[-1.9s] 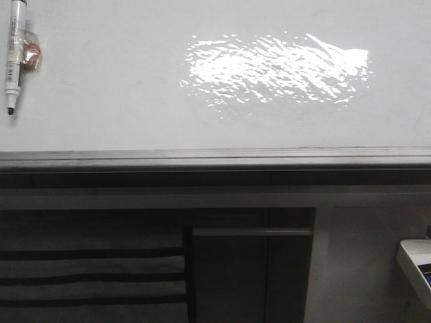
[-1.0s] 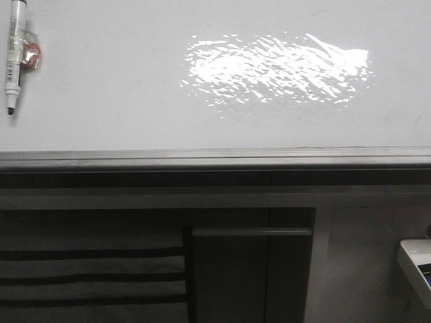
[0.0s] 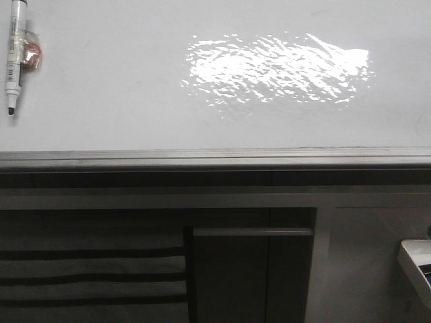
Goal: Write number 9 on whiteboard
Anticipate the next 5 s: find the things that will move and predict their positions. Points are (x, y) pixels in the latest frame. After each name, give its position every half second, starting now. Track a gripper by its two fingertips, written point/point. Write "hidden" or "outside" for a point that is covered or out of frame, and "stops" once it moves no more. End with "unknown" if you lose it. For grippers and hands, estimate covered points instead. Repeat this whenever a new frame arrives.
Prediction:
white marker with taped red magnet: (15, 55) (15, 55) (15, 55) (15, 55) (15, 55) (15, 55) (16, 54) (26, 43) (42, 25) (106, 11) (168, 9)
left gripper: outside outside outside outside outside (32, 81)/(20, 73) (31, 83)/(20, 73) (31, 74)/(24, 61) (34, 56)/(30, 40) (81, 48)/(79, 25) (134, 52)/(132, 25)

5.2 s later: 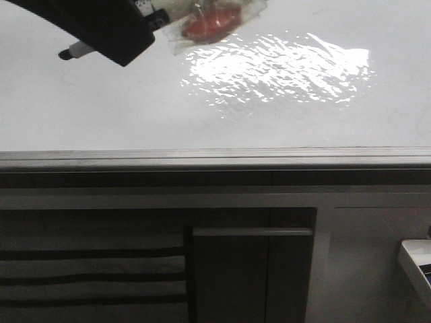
white marker with taped red magnet: (174, 9) (178, 5) (276, 11) (374, 16) (367, 50) (326, 72) (334, 103) (351, 77) (361, 35) (371, 12) (367, 1)
left gripper: (139, 53)/(137, 26) (143, 50)/(140, 22) outside outside outside outside outside outside outside (368, 59)/(350, 24) (360, 48)/(343, 16)
right gripper: outside outside outside (416, 13)/(430, 22) (384, 42)/(407, 51) (338, 64)/(361, 72) (347, 96)/(370, 103) (370, 71)/(394, 77) outside outside outside

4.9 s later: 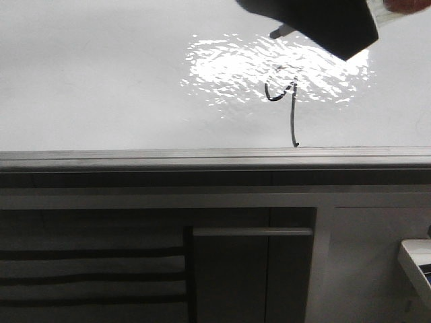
white marker with taped red magnet: (369, 1) (361, 1) (158, 1) (33, 28) (44, 55) (33, 62) (36, 65) stops
left gripper: (362, 49)/(345, 17) (353, 45)/(337, 15) (158, 34)/(147, 10) (38, 74)/(32, 13) (57, 89)/(64, 46) (47, 86)/(51, 44) (26, 32)/(28, 18) outside outside outside outside

